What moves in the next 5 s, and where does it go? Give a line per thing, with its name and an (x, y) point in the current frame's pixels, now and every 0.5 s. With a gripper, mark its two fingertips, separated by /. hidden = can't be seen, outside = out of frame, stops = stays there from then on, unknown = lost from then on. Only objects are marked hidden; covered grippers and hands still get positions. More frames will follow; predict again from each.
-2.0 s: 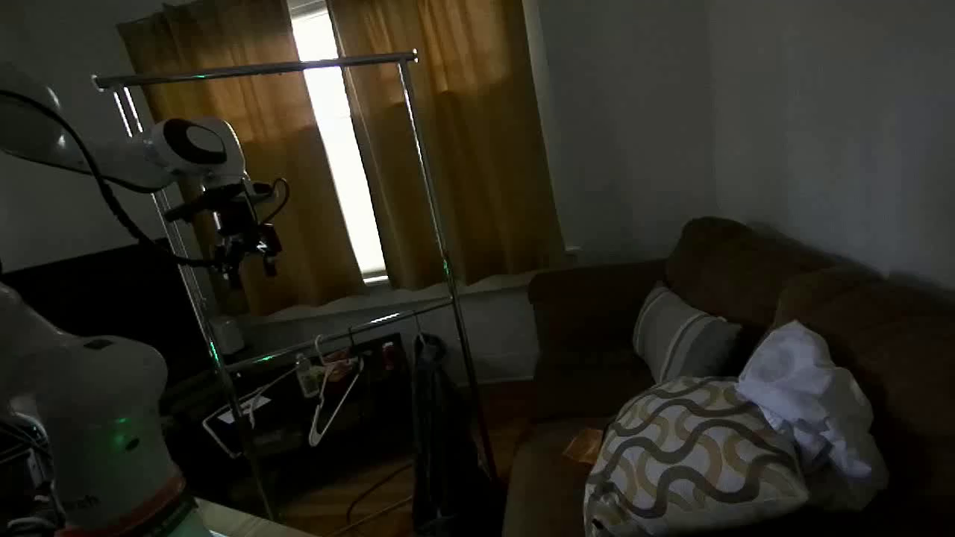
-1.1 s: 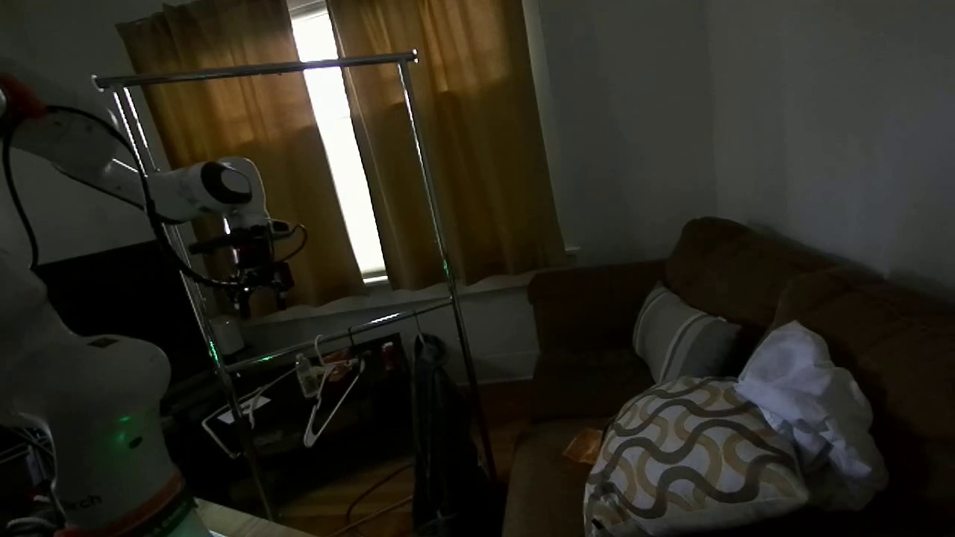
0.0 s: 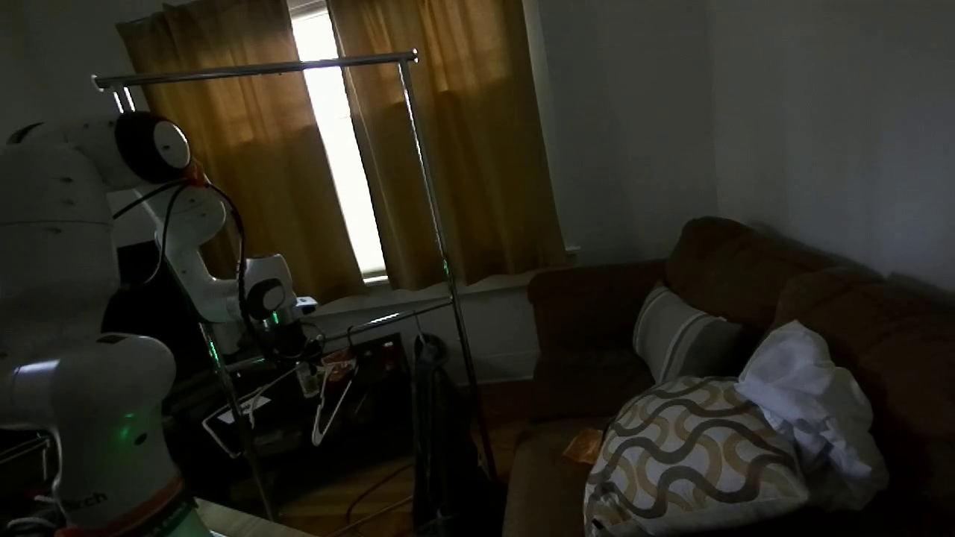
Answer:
white clothes hanger: (330, 392) (328, 392) (326, 392) (325, 392) (324, 392) (324, 392) (326, 390) (328, 389) (327, 388) (314, 385) (308, 357)
gripper: (314, 372)/(285, 373) (316, 372)/(286, 373) (325, 371)/(295, 372) (326, 368)/(296, 369) (336, 366)/(306, 368) (331, 372)/(315, 373) (330, 373)/(327, 373) (331, 370)/(329, 371) (326, 367)/(323, 367) (313, 367)/(310, 367) (308, 337)/(305, 337)

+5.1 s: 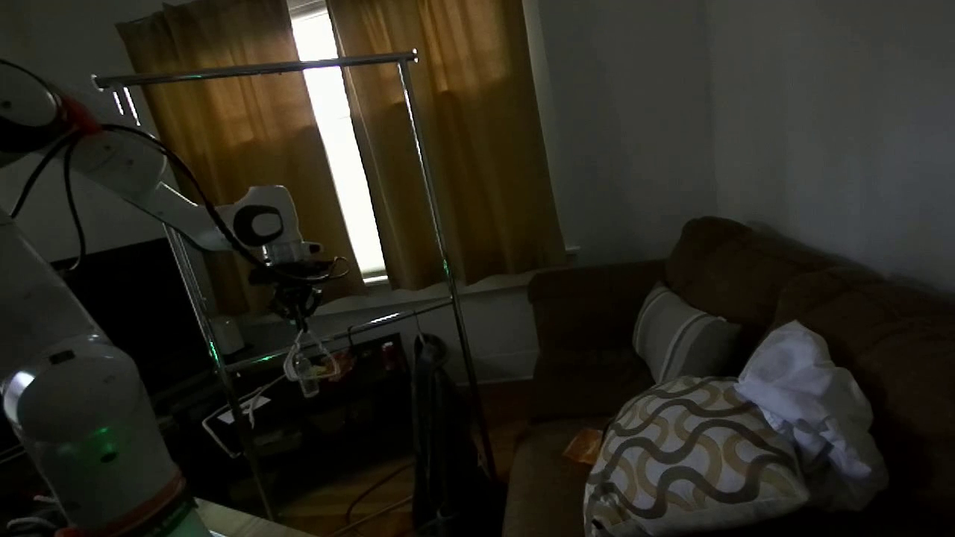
white clothes hanger: (307, 354) (295, 326) (288, 316) (288, 308) (289, 264) (290, 224) (290, 202) (287, 197) (278, 184) (270, 171) (261, 157)
gripper: (307, 331)/(304, 332) (295, 302)/(291, 303) (287, 294)/(283, 295) (288, 287)/(285, 288) (283, 244)/(280, 245) (279, 205)/(276, 207) (280, 187)/(277, 188) (280, 185)/(277, 187) (270, 164)/(267, 165) (258, 151)/(256, 152) (246, 134)/(243, 135)

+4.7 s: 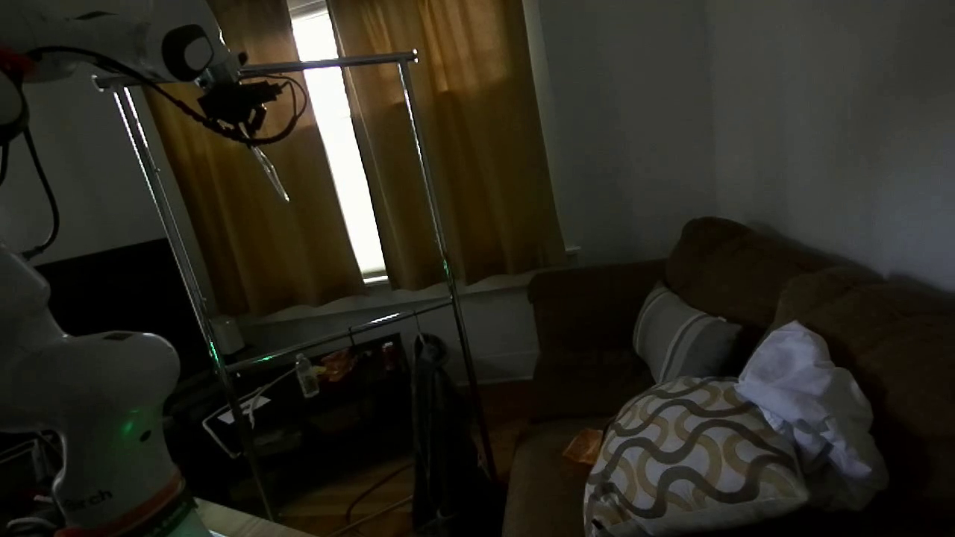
white clothes hanger: (267, 167) (258, 153) (249, 139) (246, 135) (247, 132) (253, 134) (256, 134) (251, 131) stops
gripper: (256, 145)/(253, 146) (243, 129)/(240, 130) (234, 113)/(232, 114) (232, 108)/(229, 109) (233, 105)/(230, 106) (239, 107)/(236, 107) (247, 111)/(244, 111) (262, 114)/(242, 118) (270, 124)/(235, 128) (262, 135)/(223, 138) (260, 152)/(218, 154)

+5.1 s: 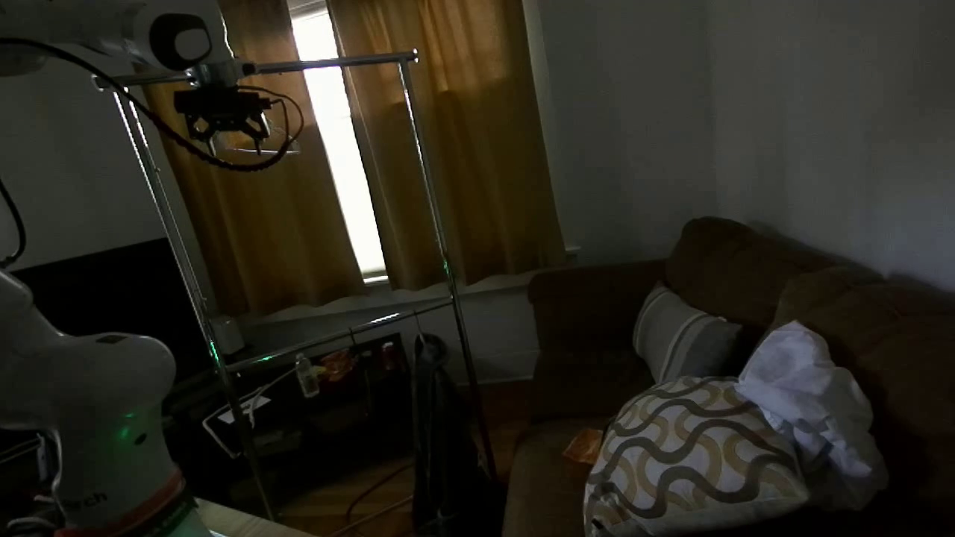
gripper: (260, 154)/(218, 156) (269, 175)/(227, 178) (269, 175)/(227, 178) (298, 206)/(257, 206) (322, 249)/(282, 248) (343, 292)/(306, 295) (344, 305)/(307, 307) (350, 316)/(313, 316) (365, 334)/(332, 335) (367, 343)/(337, 342) (371, 347)/(341, 346)

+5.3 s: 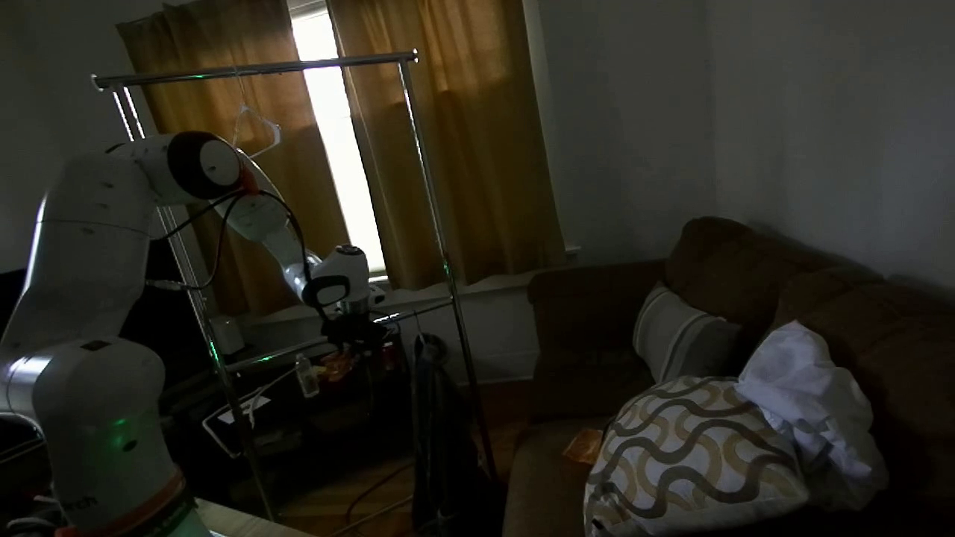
black clothes hanger: (363, 377) (363, 377) (363, 377) (363, 377) (365, 377) (365, 378) (365, 378) (365, 377) (362, 373) (357, 366) (343, 352)
gripper: (374, 354)/(343, 354) (376, 359)/(346, 358) (375, 357)/(345, 357) (376, 357)/(348, 359) (371, 358)/(356, 359) (363, 359)/(361, 359) (363, 357)/(361, 357) (364, 355)/(362, 355) (360, 348)/(357, 349) (356, 334)/(354, 334) (346, 331)/(343, 332)

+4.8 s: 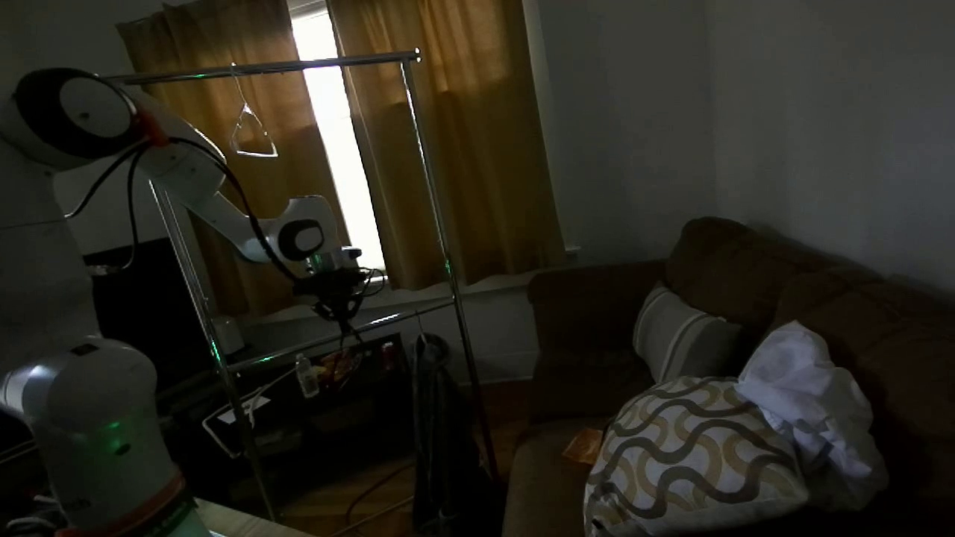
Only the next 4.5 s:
black clothes hanger: (349, 358) (335, 343) (322, 322) (316, 311) (322, 290) (330, 267) (345, 230) (344, 211) (343, 189) (338, 159)
gripper: (350, 331)/(347, 331) (340, 322)/(337, 323) (327, 300)/(324, 301) (319, 288)/(316, 289) (320, 288)/(317, 289) (327, 252)/(325, 254) (338, 208)/(335, 210) (334, 183)/(332, 185) (335, 175)/(332, 177) (326, 134)/(324, 136)

